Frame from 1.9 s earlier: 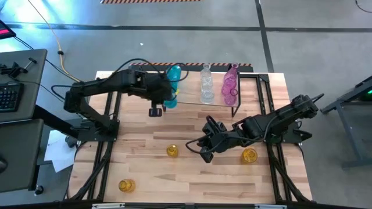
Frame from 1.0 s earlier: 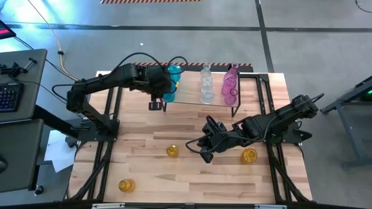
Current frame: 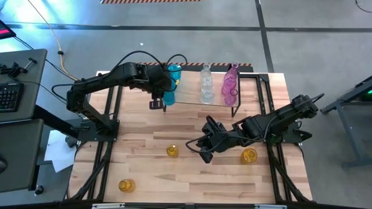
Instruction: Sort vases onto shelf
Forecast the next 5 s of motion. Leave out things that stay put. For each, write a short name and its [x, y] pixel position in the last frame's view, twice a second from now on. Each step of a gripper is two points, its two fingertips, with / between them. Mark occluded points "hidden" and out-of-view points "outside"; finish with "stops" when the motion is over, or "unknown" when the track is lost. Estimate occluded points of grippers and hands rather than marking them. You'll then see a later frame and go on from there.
robot's left gripper: [164, 90]/[165, 93] [164, 91]/[165, 94] [165, 89]/[166, 92] [164, 88]/[164, 91] [154, 84]/[155, 87] [142, 90]/[144, 92] [167, 111]/[168, 113] [170, 105]/[171, 107] [169, 100]/[171, 102] stops
robot's right gripper: [197, 145]/[198, 143] [197, 145]/[198, 143] [197, 147]/[198, 145] [197, 147]/[198, 145] [196, 145]/[197, 143] [201, 131]/[203, 129] [208, 125]/[209, 124] [208, 127]/[209, 125] [209, 130]/[210, 128] [209, 131]/[211, 130] [209, 133]/[211, 131]

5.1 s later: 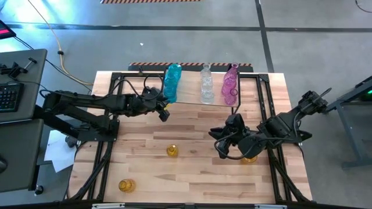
robot's left gripper: [168, 98]/[170, 101] [167, 98]/[169, 100] [166, 98]/[168, 100] [166, 96]/[167, 98] [158, 103]/[160, 106] [146, 108]/[146, 111] [150, 112]/[150, 115] [153, 116]/[153, 119] stops
robot's right gripper: [209, 133]/[211, 131] [209, 133]/[210, 131] [209, 133]/[210, 132] [209, 134]/[210, 132] [207, 139]/[208, 137] [178, 146]/[179, 145] [163, 152]/[164, 150] [175, 151]/[176, 149] [172, 153]/[173, 151] [171, 149]/[172, 148] [171, 149]/[173, 148]

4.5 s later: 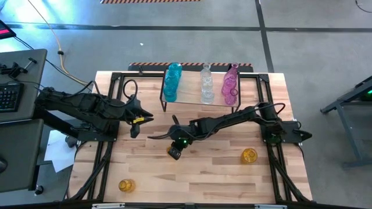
small amber glass vase: [172, 151] [172, 151] hidden [171, 151] [171, 151] [171, 151] [171, 151] [173, 150] [176, 148] [178, 145] [180, 139]
robot's left gripper: [153, 116]/[154, 119] [153, 119]/[154, 122] [152, 128]/[152, 131] [158, 139]/[157, 142] [166, 144]/[164, 147] [169, 147]/[163, 153] [171, 149]/[165, 155] [172, 150]/[166, 156] [172, 148]/[169, 151] [170, 147]/[169, 148] [171, 142]/[171, 143]
robot's right gripper: [171, 149]/[172, 148] [171, 149]/[173, 148] [165, 147]/[166, 146] [174, 133]/[175, 131] [184, 132]/[186, 130] [186, 132]/[188, 130] [187, 135]/[189, 133] [188, 138]/[190, 136] [189, 139]/[191, 137] [189, 139]/[191, 137] [192, 141]/[193, 138]

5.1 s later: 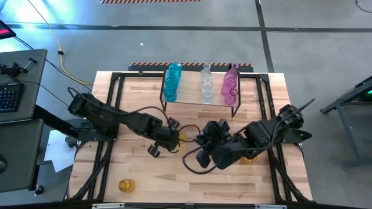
small amber glass vase: [180, 138] [186, 120] [186, 100] [185, 93] [187, 96] stops
robot's left gripper: [172, 140]/[171, 141] [180, 119]/[179, 120] [180, 95]/[180, 96] [177, 95]/[176, 96] [181, 99]/[180, 100] [182, 96]/[181, 97] [182, 96]/[182, 97] [181, 96]/[181, 97] [182, 98]/[181, 99] [181, 98]/[181, 99] [183, 96]/[183, 97]
robot's right gripper: [195, 140]/[197, 138] [207, 141]/[209, 139] [204, 133]/[206, 132] [186, 122]/[188, 120] [196, 125]/[197, 123] [199, 124]/[200, 122] [208, 118]/[210, 117] [200, 118]/[202, 117] [187, 130]/[188, 128] [195, 106]/[197, 104] [197, 95]/[199, 93]

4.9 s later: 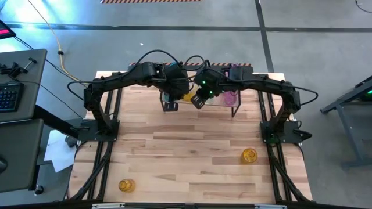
robot's right gripper: [197, 96]/[198, 94] [200, 93]/[201, 92] [196, 95]/[198, 94] [200, 99]/[202, 98] [197, 109]/[199, 107] [193, 111]/[195, 110] [187, 109]/[188, 107] [188, 109]/[190, 108] [191, 105]/[192, 103] [189, 105]/[191, 104] [188, 101]/[190, 99]

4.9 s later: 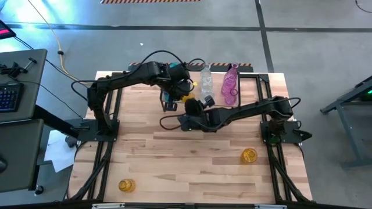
robot's left gripper: [182, 98]/[181, 99] [183, 95]/[183, 96] [184, 95]/[183, 97] [182, 96]/[182, 97] [182, 95]/[182, 96] [184, 94]/[183, 96] [186, 89]/[186, 91] [187, 81]/[187, 84] [163, 60]/[164, 63] [150, 86]/[150, 89] [152, 104]/[152, 106]
robot's right gripper: [189, 101]/[190, 100] [187, 100]/[189, 99] [186, 101]/[188, 100] [186, 101]/[188, 100] [186, 102]/[188, 100] [186, 102]/[188, 100] [186, 102]/[188, 100] [180, 108]/[181, 106] [181, 108]/[182, 106] [182, 114]/[183, 112] [182, 120]/[182, 118]

